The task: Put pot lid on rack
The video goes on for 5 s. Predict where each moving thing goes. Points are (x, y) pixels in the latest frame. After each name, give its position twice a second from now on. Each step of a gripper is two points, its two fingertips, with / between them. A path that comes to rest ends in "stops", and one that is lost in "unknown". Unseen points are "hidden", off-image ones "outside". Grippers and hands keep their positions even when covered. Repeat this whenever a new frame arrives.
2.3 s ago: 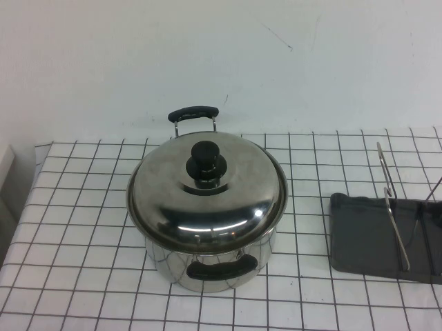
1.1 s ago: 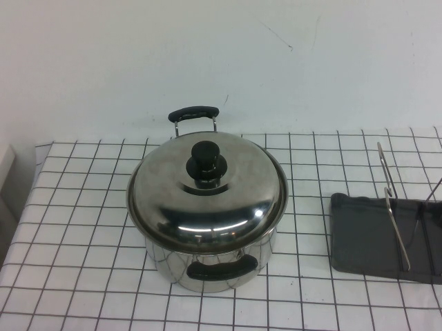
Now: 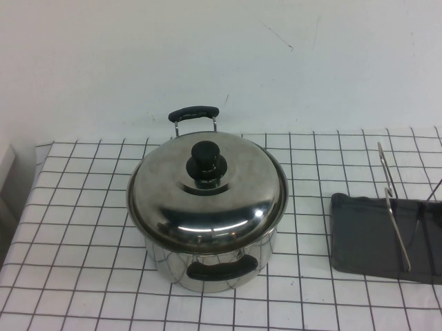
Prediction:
steel pot lid with black knob: (207, 189) (207, 189) (207, 189) (213, 180) (223, 166) (253, 155) (321, 158) (379, 171) (405, 180) (432, 190) (441, 124)
robot's left gripper: outside (58, 167)/(108, 178) (186, 126)/(229, 141) (225, 142)/(263, 155) (234, 145)/(253, 152) (259, 75)/(272, 70) (327, 111)/(342, 110) (393, 117)/(411, 123) (405, 136)/(424, 147) (417, 156)/outside (342, 148)/(348, 152)

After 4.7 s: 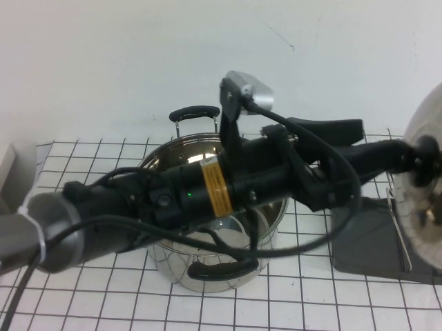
steel pot lid with black knob: (441, 178) (440, 139) (435, 177) (434, 192) stops
robot's left gripper: (393, 144)/(426, 163) (324, 194)/(324, 195) (314, 236)/(314, 236) (297, 245)/(298, 245) (199, 156)/(199, 156) (46, 253)/(47, 253) (28, 281)/(28, 281) (66, 312)/(66, 312) (84, 328)/(84, 329) stops
robot's right gripper: outside outside (400, 176)/(414, 173) (420, 167)/(441, 161) outside outside outside outside outside outside outside

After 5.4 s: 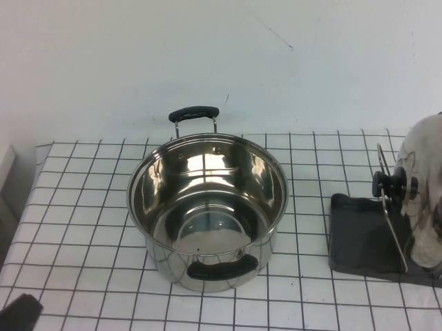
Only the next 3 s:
robot's left gripper: (43, 302)/(43, 302) outside outside stops

